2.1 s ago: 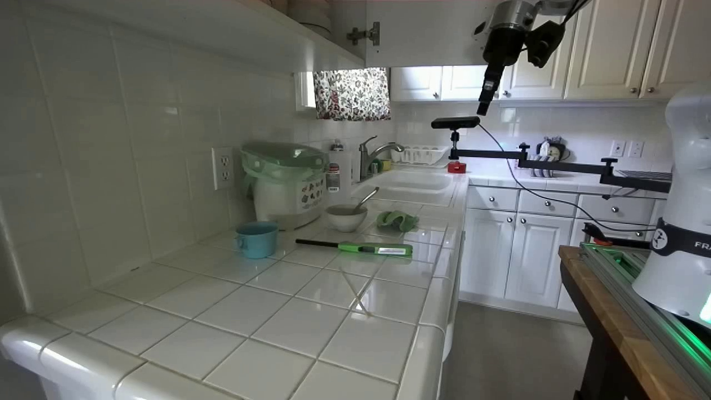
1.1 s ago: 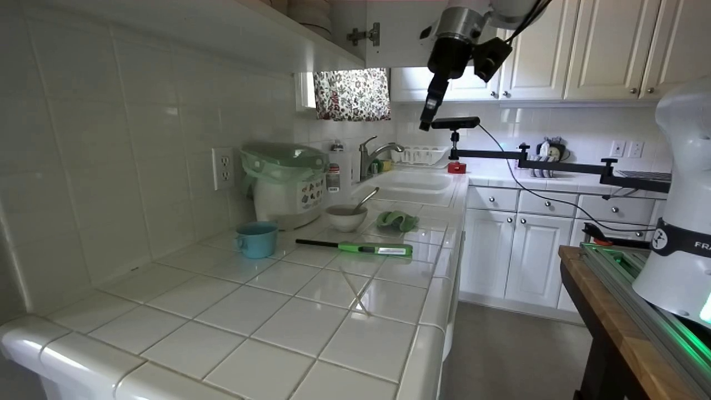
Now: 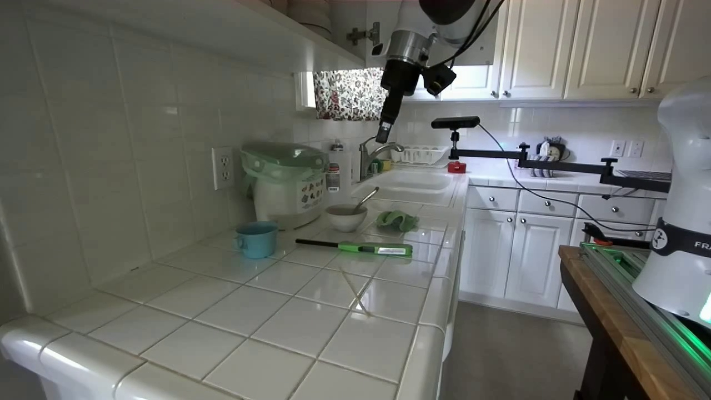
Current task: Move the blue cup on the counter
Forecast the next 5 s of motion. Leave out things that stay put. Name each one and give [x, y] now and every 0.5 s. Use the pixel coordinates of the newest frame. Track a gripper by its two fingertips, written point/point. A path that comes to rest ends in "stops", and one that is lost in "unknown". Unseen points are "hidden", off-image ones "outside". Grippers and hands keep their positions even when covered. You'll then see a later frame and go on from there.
gripper: [379, 143]/[381, 143] [345, 157]/[344, 159] [318, 172]/[302, 169] [308, 175]/[286, 166] [328, 199]/[303, 195] [330, 205]/[298, 198] [317, 217]/[283, 209] [315, 220]/[280, 213] [314, 229]/[279, 221] [305, 224]/[269, 215] [304, 232]/[269, 225]

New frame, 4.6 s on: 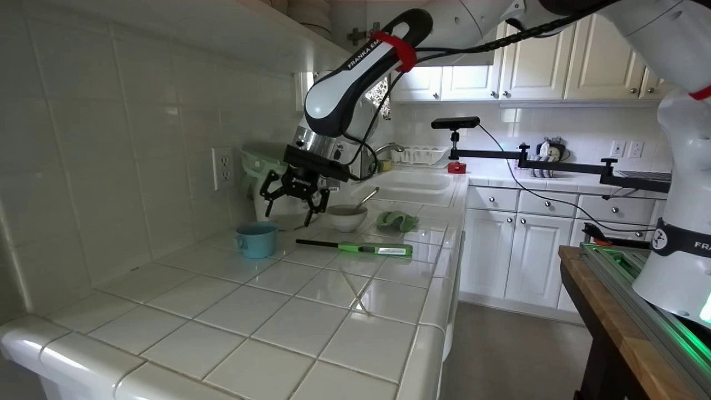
blue two-handled cup: [257, 240] [257, 240] [257, 240] [257, 240] [247, 239] [260, 239] [292, 247] [310, 254] [319, 261] [323, 266] [326, 272]
gripper: [305, 225]/[269, 217] [303, 233]/[267, 227] [294, 236]/[265, 232] [281, 239]/[272, 238] [269, 236]/[267, 235] [278, 235]/[276, 235] [314, 238]/[312, 238] [324, 246]/[322, 247] [327, 248]/[326, 249] [331, 264]/[331, 264] [329, 259]/[329, 260]

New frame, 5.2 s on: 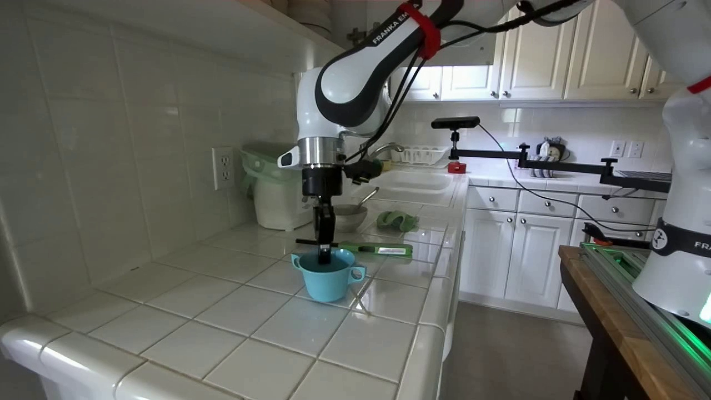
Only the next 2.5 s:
gripper: [325, 263]/[326, 264] [317, 271]/[318, 272] [315, 256]/[321, 261] [326, 208]/[324, 211] [323, 174]/[307, 179] [357, 125]/[347, 143]

